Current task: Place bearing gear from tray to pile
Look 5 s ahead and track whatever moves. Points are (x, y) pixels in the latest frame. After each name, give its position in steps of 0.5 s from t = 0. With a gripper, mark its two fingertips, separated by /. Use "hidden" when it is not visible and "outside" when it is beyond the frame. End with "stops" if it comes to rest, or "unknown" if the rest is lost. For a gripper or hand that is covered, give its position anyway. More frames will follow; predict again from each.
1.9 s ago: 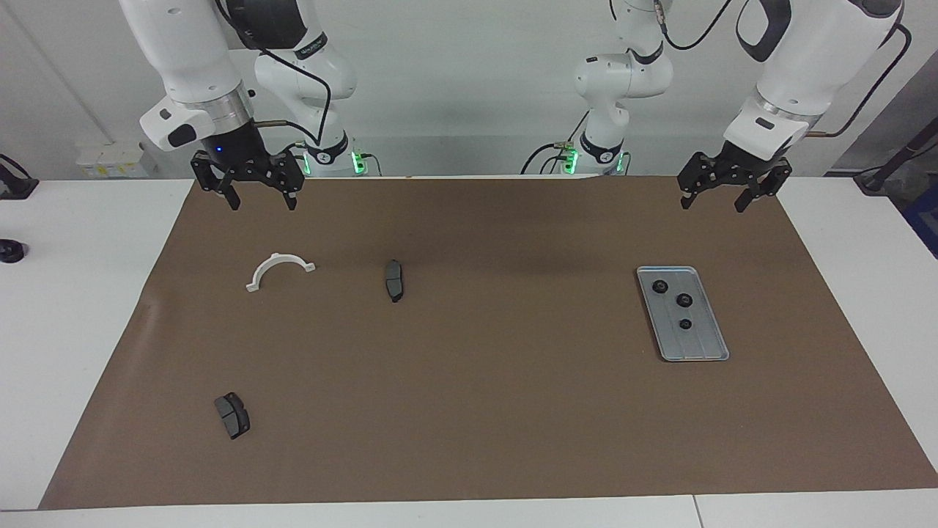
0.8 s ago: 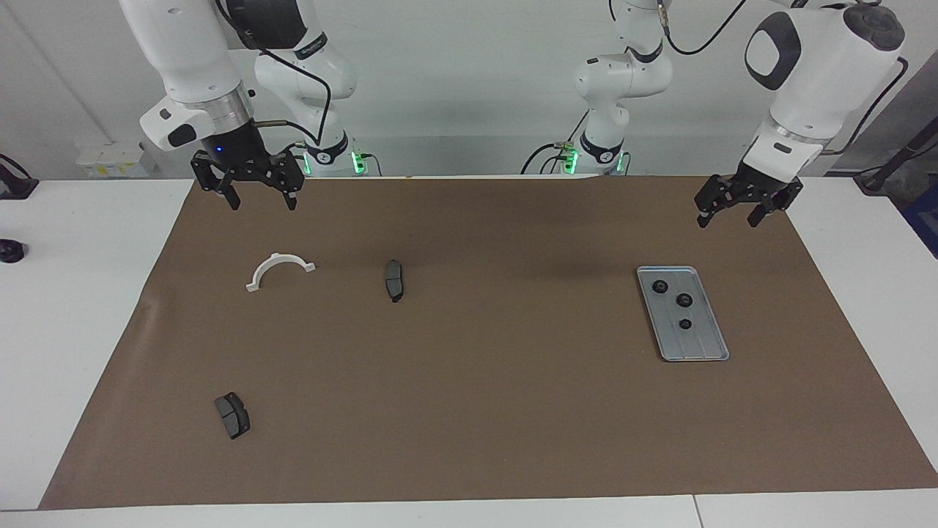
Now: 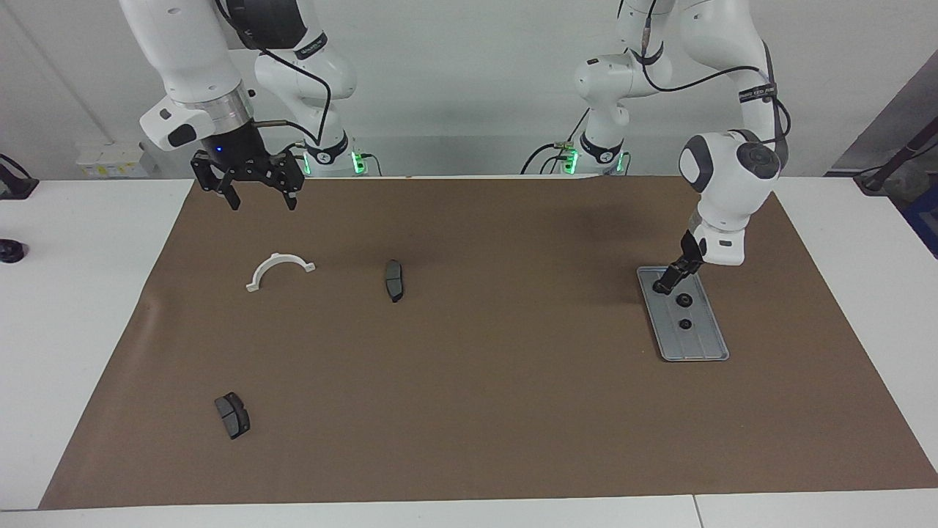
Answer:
black bearing gear: (660, 286) (660, 286) (659, 286) (656, 284) (613, 292) (517, 313) (493, 320) stops
robot's left gripper: (668, 292)/(691, 273) (659, 295)/(674, 281) (655, 294)/(668, 282) (671, 289)/(681, 281) (613, 297)/(625, 291) (510, 317)/(521, 312) (489, 327)/(512, 313) (597, 305)/(624, 283) (682, 302)/(717, 292) (674, 301)/(703, 295) (672, 301)/(694, 296)
robot's right gripper: (237, 206)/(289, 206) (236, 206)/(288, 206) (236, 206)/(288, 206) (236, 205)/(288, 206) (236, 205)/(288, 206) (237, 205)/(289, 206) (237, 205)/(289, 206) (238, 206)/(290, 206) (324, 257)/(372, 260) (415, 299)/(458, 299) (465, 318)/(504, 316)

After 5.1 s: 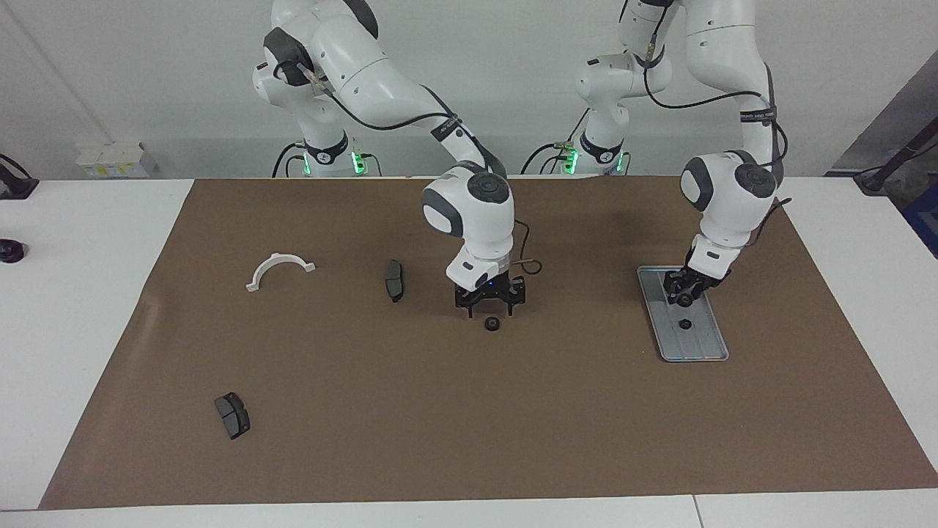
black bearing gear: (492, 323) (492, 323) (492, 323) (486, 326) (411, 353) (317, 365) (279, 361) stops
black bearing gear: (684, 299) (683, 300) (681, 300) (675, 285) (597, 290) (508, 312) (482, 330) stops
robot's left gripper: (674, 302)/(695, 298) (675, 304)/(695, 300) (680, 306)/(692, 303) (689, 287)/(703, 283) (599, 293)/(610, 288) (495, 321)/(504, 316) (480, 335)/(498, 325) (578, 309)/(602, 290) (667, 311)/(701, 302) (680, 340)/(714, 333) (675, 335)/(700, 331)
robot's right gripper: (471, 317)/(507, 315) (477, 323)/(505, 321) (479, 324)/(500, 323) (482, 325)/(496, 323) (400, 356)/(416, 356) (296, 364)/(312, 365) (246, 352)/(278, 357) (327, 358)/(372, 357) (453, 331)/(494, 323) (473, 325)/(510, 317) (453, 341)/(484, 336)

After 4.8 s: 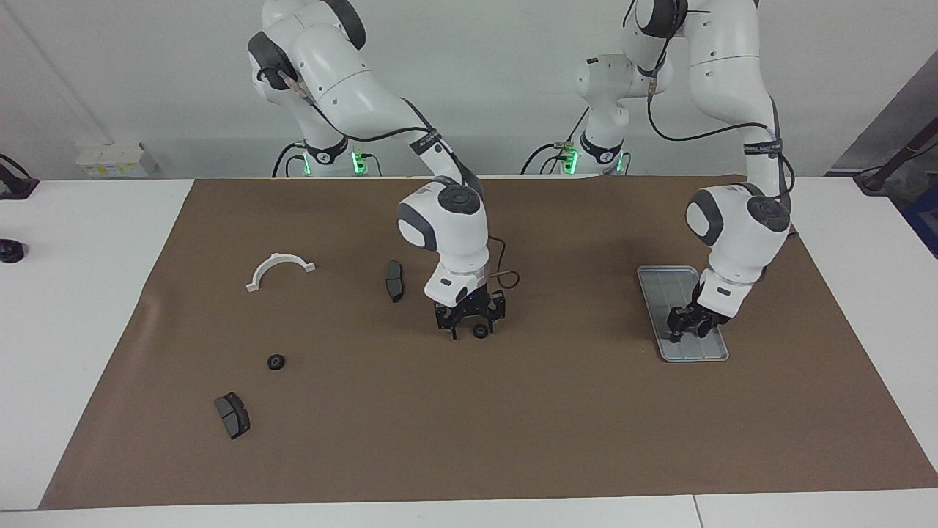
black bearing gear: (479, 331) (476, 333) (469, 336) (438, 353) (398, 366) (327, 372) (256, 369) (229, 365) stops
small black bearing gear: (684, 324) (684, 324) (684, 324) (684, 324) (660, 317) (569, 305) (496, 311) (491, 324) stops
robot's left gripper: (677, 340)/(702, 335) (674, 329)/(698, 324) (678, 329)/(699, 326) (686, 329)/(695, 327) (687, 316)/(695, 313) (559, 307)/(567, 304) (487, 321)/(496, 318) (491, 324)/(518, 311) (577, 295)/(615, 285) (644, 266)/(688, 267) (677, 230)/(724, 231)
robot's right gripper: (454, 338)/(489, 332) (462, 339)/(489, 334) (469, 338)/(484, 335) (453, 347)/(469, 344) (390, 375)/(406, 372) (318, 375)/(335, 373) (242, 375)/(260, 374) (214, 366)/(240, 365) (244, 357)/(292, 352) (400, 330)/(442, 323) (456, 325)/(490, 317)

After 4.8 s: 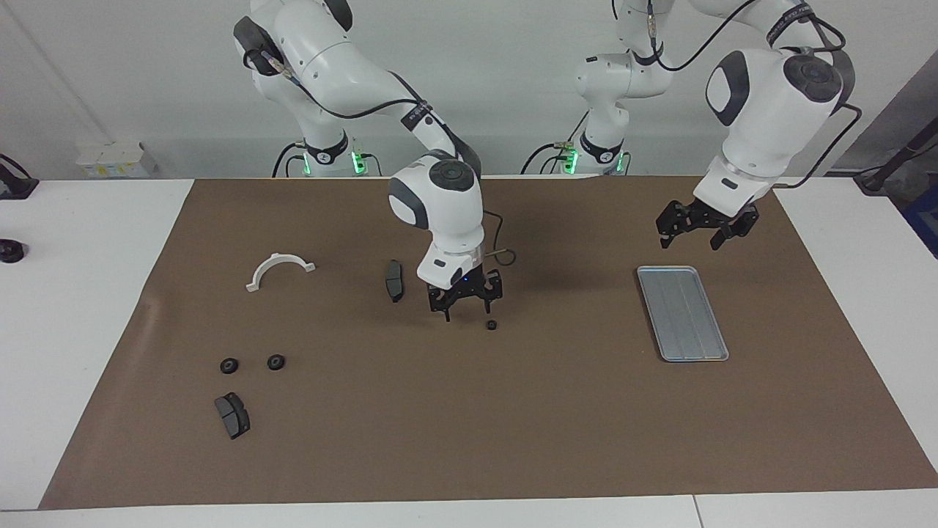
small black bearing gear: (491, 324) (491, 324) (491, 324) (491, 324) (481, 331) (468, 340) (347, 382) (292, 392) (282, 394) stops
robot's left gripper: (668, 243)/(714, 244) (689, 203)/(739, 204) stops
robot's right gripper: (449, 320)/(485, 313) (472, 325)/(502, 316) (478, 329)/(503, 322) (483, 328)/(498, 324) (485, 328)/(495, 325) (463, 343)/(473, 340) (343, 383)/(354, 382) (282, 392)/(294, 390) (258, 393)/(296, 388) (259, 321)/(312, 317) (259, 218)/(314, 218)

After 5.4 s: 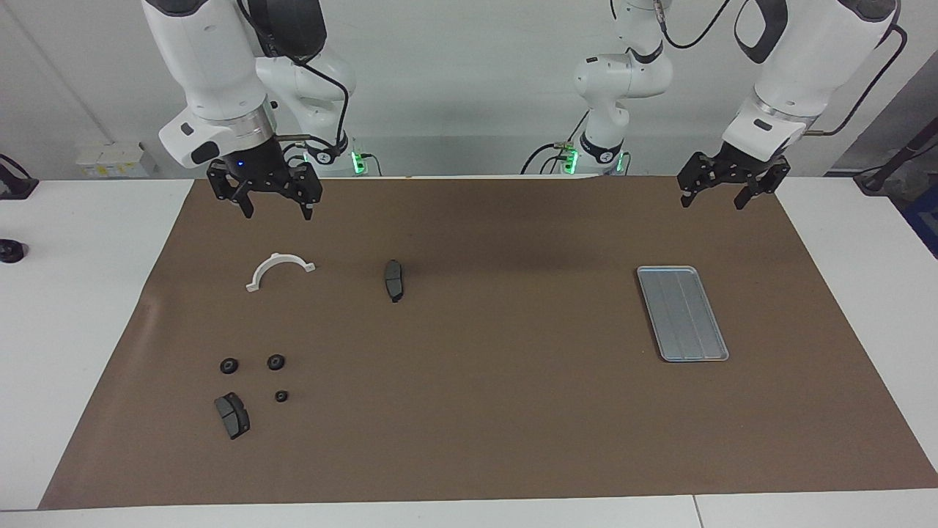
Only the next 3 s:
robot's right gripper: (251, 213)/(305, 216) (248, 214)/(302, 217) (235, 217)/(289, 217) (210, 221)/(264, 221) (217, 216)/(268, 215) (232, 215)/(285, 212) (234, 214)/(287, 212)

